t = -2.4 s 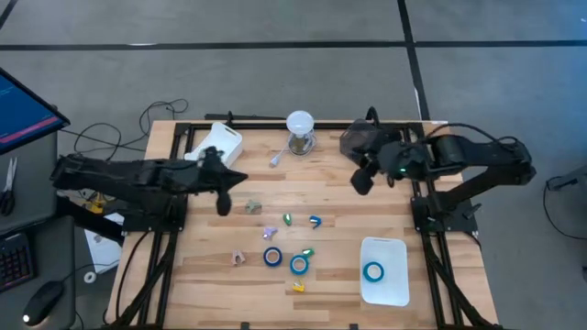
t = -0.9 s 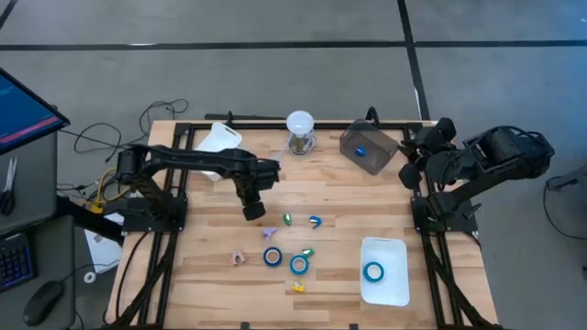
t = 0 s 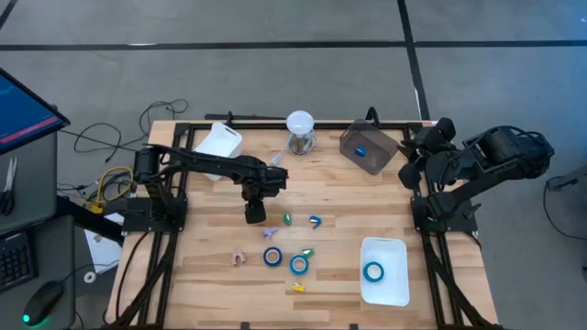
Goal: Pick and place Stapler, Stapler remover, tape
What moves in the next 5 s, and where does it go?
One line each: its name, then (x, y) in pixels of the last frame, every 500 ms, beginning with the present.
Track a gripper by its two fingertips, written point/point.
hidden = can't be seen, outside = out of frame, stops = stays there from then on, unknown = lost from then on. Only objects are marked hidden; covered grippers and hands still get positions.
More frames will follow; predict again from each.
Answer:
grey staple remover: hidden hidden (250, 206) hidden hidden hidden (212, 150) stops
robot's left gripper: (254, 200)/(255, 208) (253, 203)/(254, 211) (254, 207)/(254, 208) (253, 203)/(253, 204) (245, 159)/(246, 160) (219, 126)/(220, 127) (216, 142)/(217, 143) (219, 151)/(220, 152) (215, 149)/(220, 153) (220, 140)/(225, 143) (234, 140)/(236, 142)

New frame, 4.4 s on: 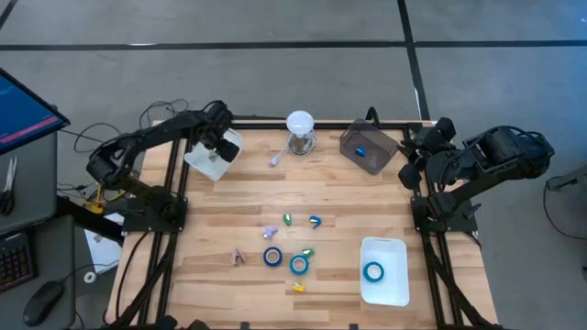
robot's left gripper: (218, 144)/(224, 148) (230, 136)/(232, 138) (262, 159)/(262, 159) (269, 183)/(269, 183) (271, 204)/(271, 205) (274, 210)/(274, 211) (281, 205)/(281, 205) (282, 199)/(282, 199) (263, 186)/(263, 186) (234, 199)/(234, 199) (230, 209)/(230, 210)
robot's right gripper: (398, 147)/(401, 143) (398, 147)/(401, 143) (398, 146)/(401, 143) (398, 147)/(401, 143) (398, 147)/(401, 143) (396, 155)/(399, 151) (396, 158)/(398, 154) (389, 162)/(392, 158) (356, 186)/(357, 182) (326, 210)/(327, 206) (312, 234)/(313, 232)

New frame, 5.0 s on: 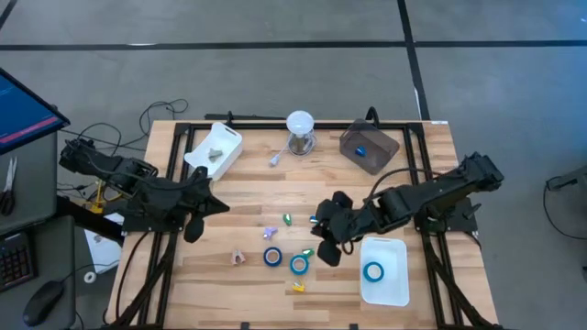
robot's right gripper: (312, 234)/(313, 232) (298, 245)/(298, 245) (290, 246)/(290, 246) (283, 268)/(283, 268) (296, 256)/(298, 246) (302, 256)/(304, 246) (300, 268)/(302, 259) (300, 263)/(301, 257) (302, 260)/(302, 258) (294, 258)/(294, 258) (295, 268)/(295, 266)

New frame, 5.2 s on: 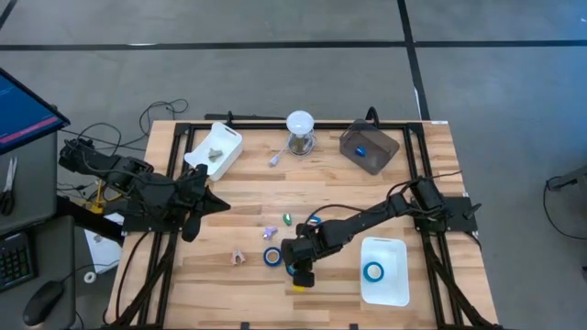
teal tape roll: (294, 267) (294, 267) (294, 265) (293, 264) (292, 256) (294, 231) (303, 192) (319, 160) (343, 138) (353, 134) (359, 140)
robot's left gripper: (230, 208)/(230, 208) (230, 208)/(230, 208) (230, 208)/(230, 208) (230, 208)/(230, 208) (230, 208)/(230, 208) (230, 208)/(230, 208) (235, 192)/(235, 192) (254, 161)/(254, 161) (261, 139)/(261, 139) stops
robot's right gripper: (294, 267)/(295, 261) (295, 261)/(296, 251) (298, 261)/(298, 252) (296, 266)/(297, 258) (294, 255)/(294, 254) (292, 217)/(292, 216) (304, 182)/(305, 180) (320, 154)/(320, 152) (342, 135)/(343, 133) (354, 130)/(355, 129) (362, 131)/(363, 131)

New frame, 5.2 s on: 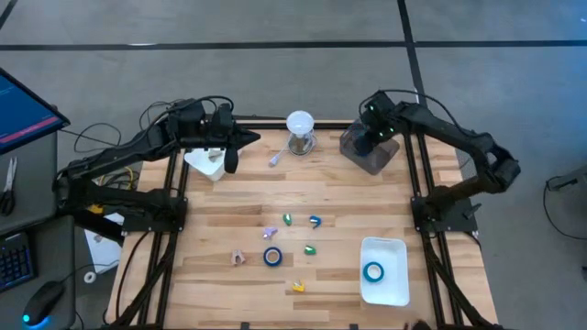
teal tape roll: (361, 142) hidden hidden hidden hidden hidden (382, 279) stops
robot's right gripper: (365, 141)/(366, 140) (382, 181)/(383, 180) (392, 219)/(393, 219) (387, 259)/(389, 258) (386, 272)/(387, 271) (380, 276)/(388, 270) (376, 259)/(384, 251) (352, 231)/(357, 223) (334, 215)/(336, 204) (329, 218)/(330, 204) (322, 224)/(320, 210)

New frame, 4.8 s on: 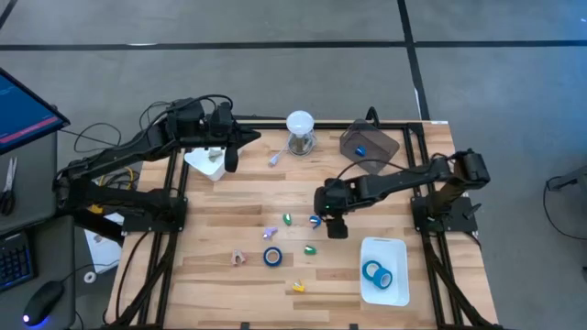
robot's right gripper: (324, 221)/(323, 207) (317, 227)/(315, 214) (314, 229)/(312, 215) (312, 230)/(311, 216) (315, 223)/(315, 213) (323, 226)/(322, 214) (326, 236)/(324, 223) (325, 234)/(324, 224) (323, 230)/(323, 227) (323, 230)/(323, 227) (326, 236)/(324, 226)

